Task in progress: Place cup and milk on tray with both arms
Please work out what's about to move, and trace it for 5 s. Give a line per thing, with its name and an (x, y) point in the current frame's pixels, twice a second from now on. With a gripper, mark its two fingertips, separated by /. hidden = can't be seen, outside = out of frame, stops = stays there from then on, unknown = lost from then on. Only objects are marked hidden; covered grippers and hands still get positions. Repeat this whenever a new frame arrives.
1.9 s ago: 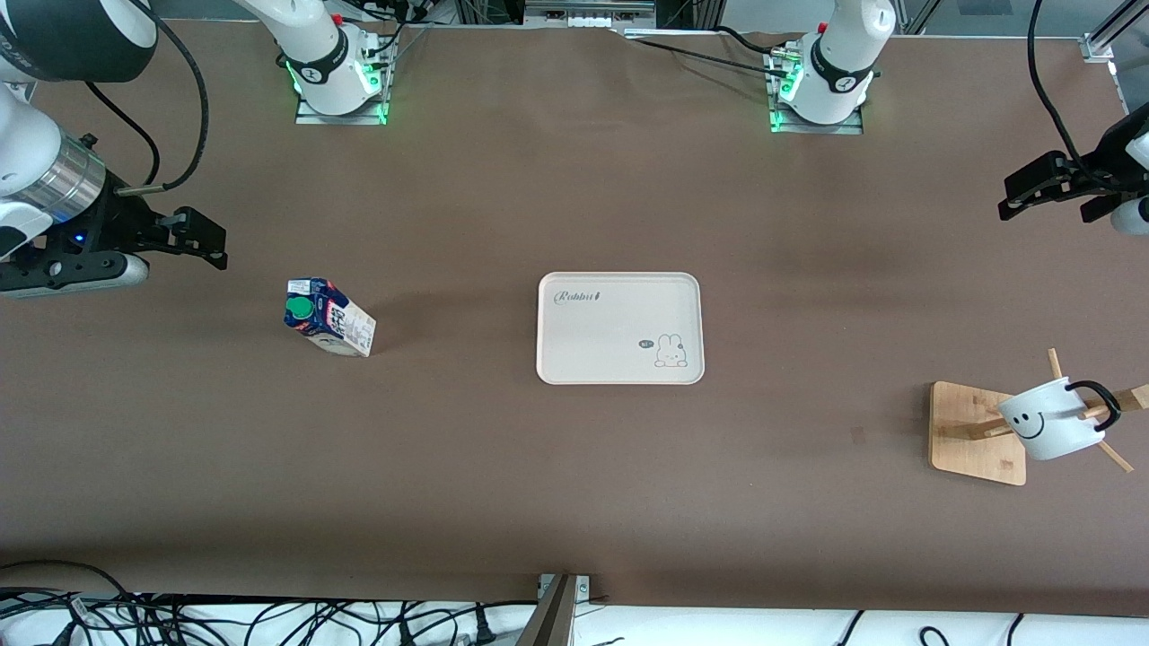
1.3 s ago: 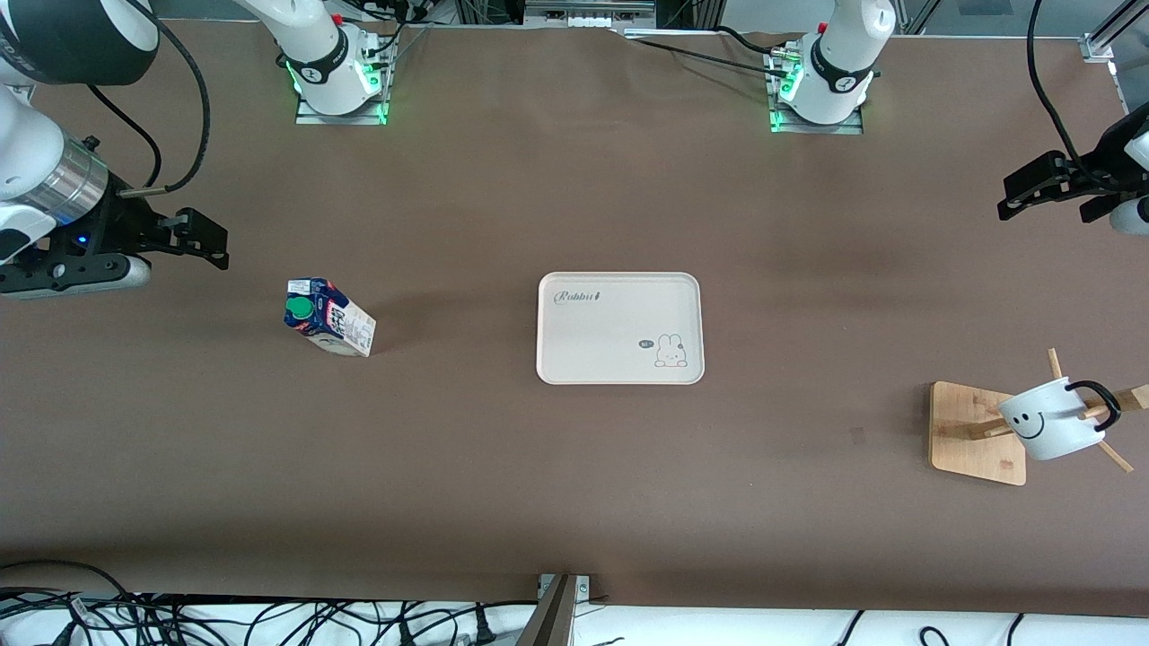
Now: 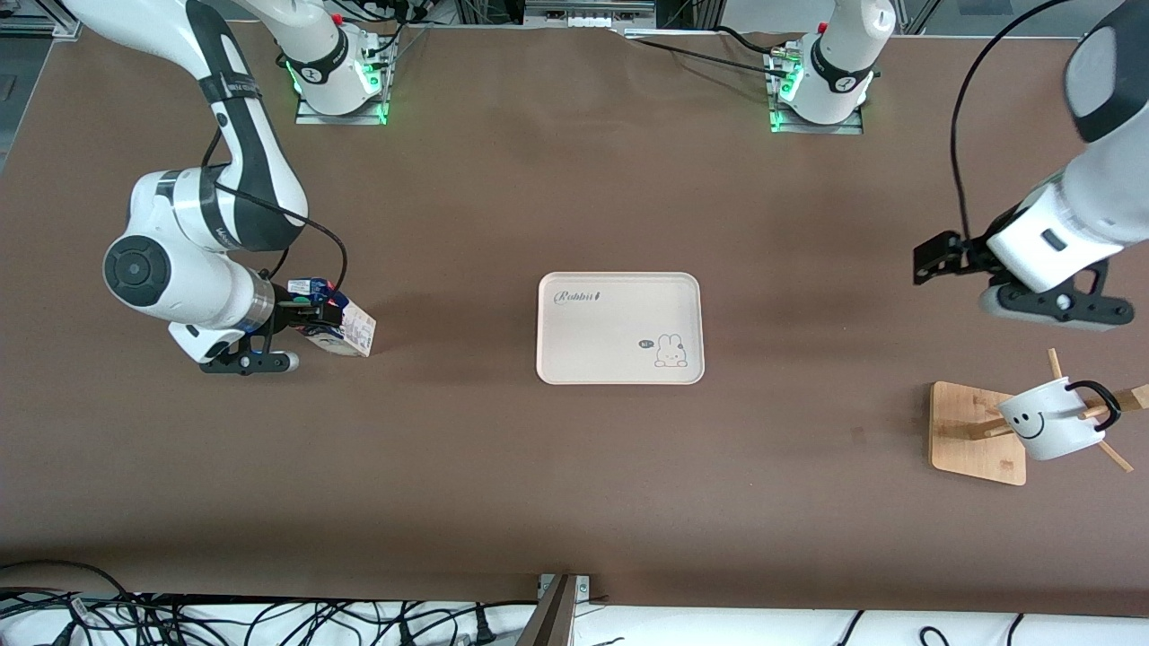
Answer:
blue and white milk carton: (330, 318) (330, 318) (395, 318) (485, 309) (562, 301) stops
robot's left gripper: (917, 278)/(985, 288) (898, 360)/(966, 371) (851, 416)/(916, 429) (867, 398)/(933, 409) (918, 344)/(984, 350) (971, 312)/(1038, 311) (951, 352)/(1013, 350) (961, 365)/(1020, 360) (961, 383)/(1018, 378) (982, 418)/(1042, 412) (1000, 427)/(1061, 420)
robot's right gripper: (283, 321)/(334, 320) (298, 312)/(328, 312) (369, 305)/(388, 306) (526, 273)/(544, 274) (546, 288)/(565, 289) (547, 294)/(572, 296) (533, 301)/(587, 305) (433, 303)/(493, 313) (269, 279)/(335, 286) (159, 219)/(226, 218) (150, 223)/(221, 223)

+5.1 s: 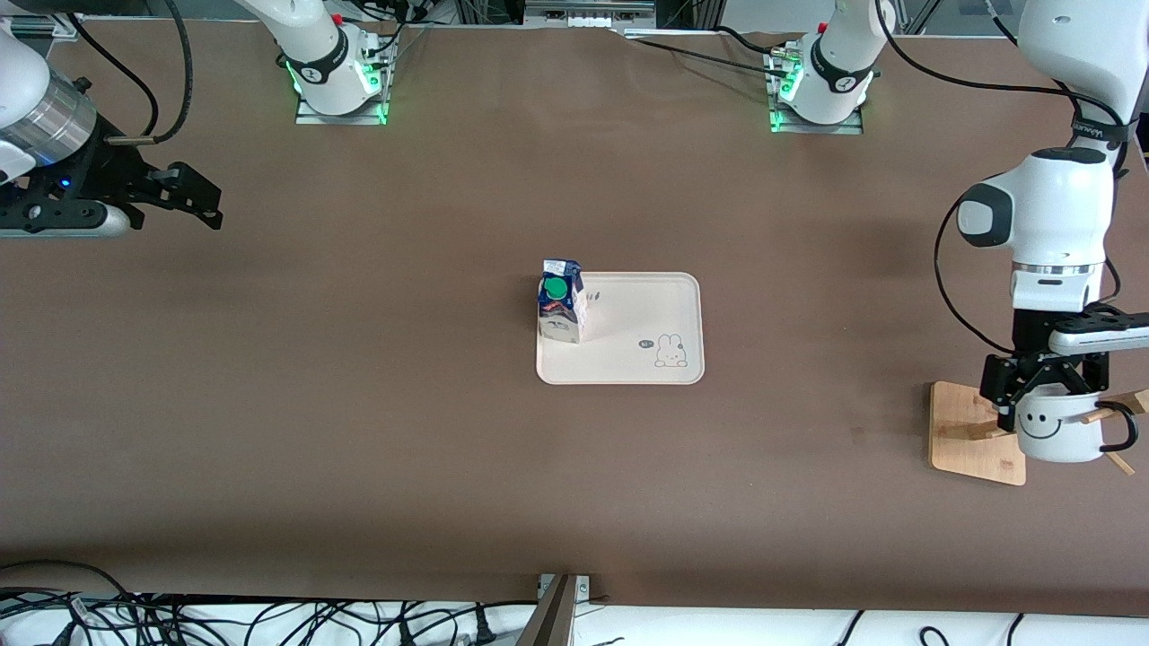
white smiley mug: (1066, 424) (1066, 420) (1081, 447) (1077, 443) (1072, 440) (1060, 426) (1051, 415) (1053, 416) (1056, 416) stops
robot's left gripper: (1007, 430)/(1070, 423) (1016, 434)/(1078, 427) (1030, 436)/(1043, 434) (1033, 436)/(1037, 435) (996, 435)/(1042, 430) (965, 425)/(1026, 422) (948, 407)/(1006, 405) (981, 406)/(1039, 400) (1010, 412)/(1070, 403) (1006, 414)/(1065, 405) (1016, 419)/(1048, 414)

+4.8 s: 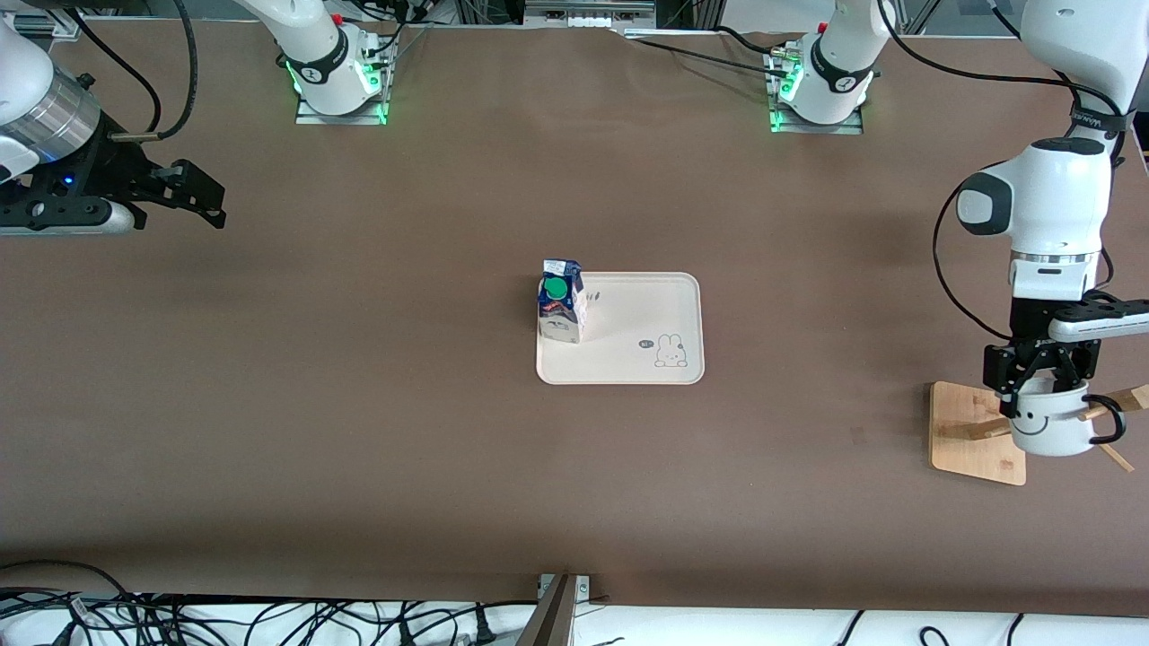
white smiley mug: (1056, 416) (1070, 422) (1052, 425) (1023, 425) (965, 414) (874, 380) (832, 340) (817, 311) (748, 285) (692, 279) (666, 296)
robot's left gripper: (1008, 416)/(1059, 408) (1019, 420)/(1027, 419) (1003, 422)/(1008, 422) (994, 422)/(999, 422) (918, 408)/(924, 409) (830, 364)/(835, 365) (802, 318)/(807, 320) (796, 280)/(801, 282) (720, 257)/(724, 259) (655, 254)/(659, 255) (644, 270)/(648, 271)

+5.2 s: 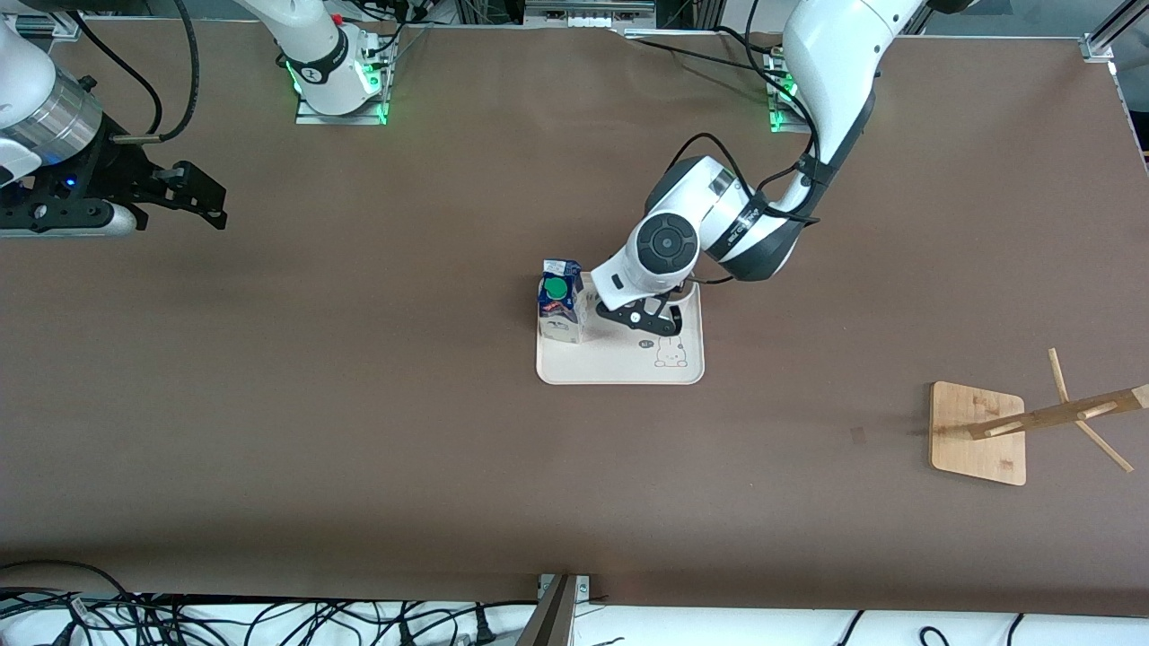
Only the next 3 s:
robot's left gripper: (637, 280)/(641, 281) (631, 290)/(635, 291) (628, 295)/(632, 296) (616, 293)/(643, 302) (611, 284)/(658, 301) (656, 255)/(712, 272) (783, 259)/(851, 265)

